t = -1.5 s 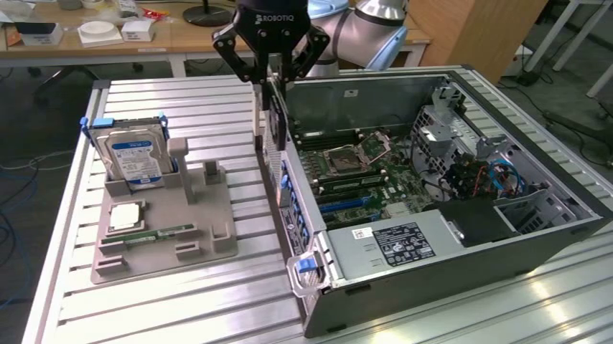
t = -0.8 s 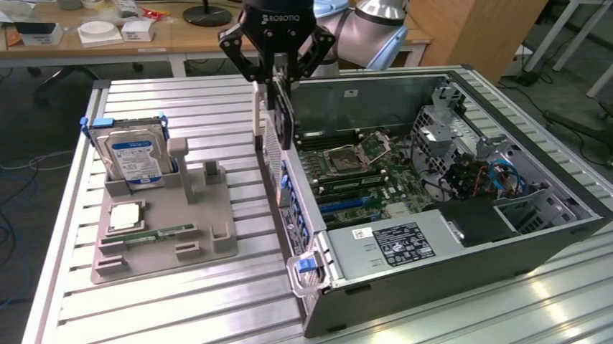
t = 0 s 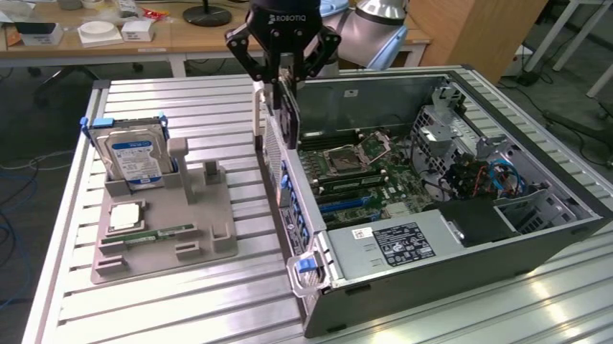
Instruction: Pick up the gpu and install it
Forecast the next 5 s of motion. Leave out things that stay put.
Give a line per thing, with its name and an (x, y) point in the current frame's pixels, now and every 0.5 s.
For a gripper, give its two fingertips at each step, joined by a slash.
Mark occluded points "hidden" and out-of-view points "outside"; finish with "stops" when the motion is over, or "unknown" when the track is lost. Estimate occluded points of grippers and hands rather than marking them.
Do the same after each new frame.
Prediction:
graphics card: (285, 106) (289, 106) (293, 106) (296, 106) (300, 105) (303, 105) (307, 105) (310, 105) (314, 104) (318, 104) (322, 104)
gripper: (288, 109)/(276, 110) (291, 108)/(279, 110) (294, 108)/(282, 109) (297, 108)/(285, 109) (300, 107)/(289, 109) (304, 107)/(292, 108) (307, 107)/(295, 108) (310, 107)/(298, 108) (313, 106)/(302, 107) (316, 106)/(305, 107) (319, 106)/(308, 107)

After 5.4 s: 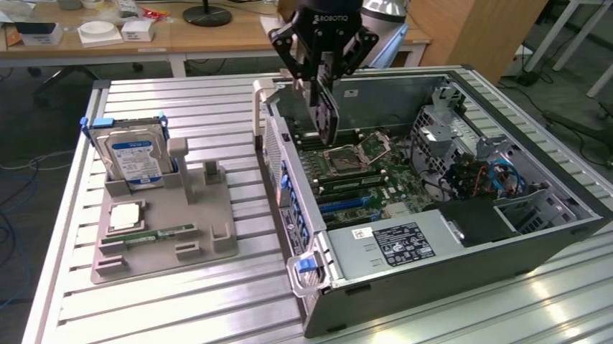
graphics card: (325, 103) (328, 103) (331, 103) (334, 102) (338, 102) (341, 102) (345, 102) (349, 101) (353, 101) (357, 101) (361, 100)
gripper: (322, 105)/(311, 107) (325, 105)/(314, 106) (328, 105)/(317, 106) (331, 105)/(320, 106) (334, 104)/(323, 106) (337, 104)/(326, 105) (341, 104)/(330, 105) (347, 104)/(336, 105) (350, 103)/(340, 104) (354, 103)/(343, 104) (358, 103)/(348, 104)

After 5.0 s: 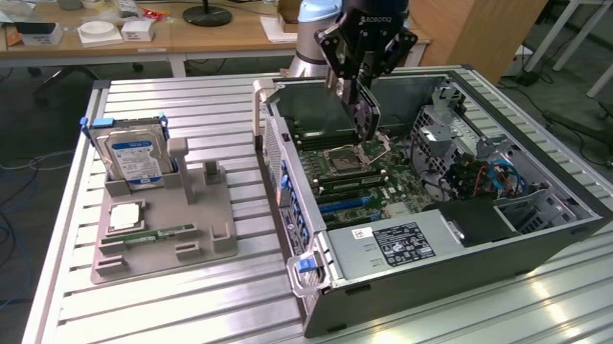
graphics card: (361, 100) (365, 100) (372, 100) (383, 98) (387, 98) (390, 98) (394, 98) (396, 98) (398, 98) (402, 97) (406, 97)
gripper: (358, 103)/(348, 104) (362, 103)/(352, 104) (374, 102)/(364, 103) (381, 101)/(371, 102) (385, 101)/(375, 102) (388, 101)/(378, 102) (392, 101)/(382, 102) (395, 101)/(385, 102) (399, 101)/(389, 102) (402, 101)/(393, 102) (406, 100)/(397, 101)

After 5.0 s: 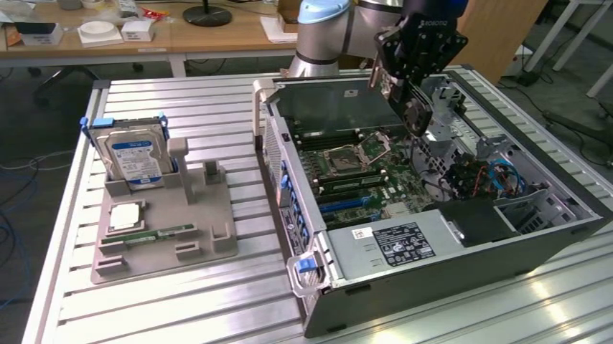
graphics card: (406, 97) (410, 97) (413, 97) stops
gripper: (406, 100)/(397, 101) (410, 100)/(401, 101) (415, 100)/(405, 101) (419, 100)/(410, 101) stops

